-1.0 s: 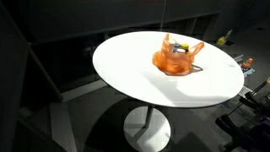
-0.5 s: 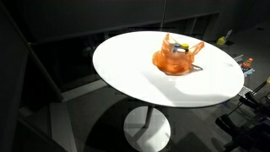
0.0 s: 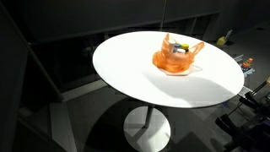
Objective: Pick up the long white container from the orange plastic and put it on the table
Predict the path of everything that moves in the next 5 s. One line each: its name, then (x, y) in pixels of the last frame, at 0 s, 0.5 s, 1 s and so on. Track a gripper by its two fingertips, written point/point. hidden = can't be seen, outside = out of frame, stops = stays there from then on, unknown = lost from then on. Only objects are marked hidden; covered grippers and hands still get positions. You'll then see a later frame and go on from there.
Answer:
long white container: (170, 53) (170, 53) (170, 53) (170, 53) (170, 53) (170, 53) (170, 53) (170, 53) (170, 52) (172, 43) (180, 23)
gripper: outside outside outside (216, 0)/(205, 1) (194, 19)/(185, 18) (182, 33)/(173, 33) (176, 39)/(167, 41) (175, 43)/(167, 44) (172, 43)/(169, 43) (174, 36)/(170, 36) (185, 14)/(181, 13)

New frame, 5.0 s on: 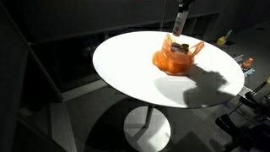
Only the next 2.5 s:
long white container: (180, 23) (182, 31) (184, 39) (186, 46) stops
gripper: (185, 14)/(181, 13) (197, 13)/(193, 13) (194, 32)/(190, 31) (191, 38)/(185, 38) (196, 30)/(184, 29) (207, 19)/(193, 20)

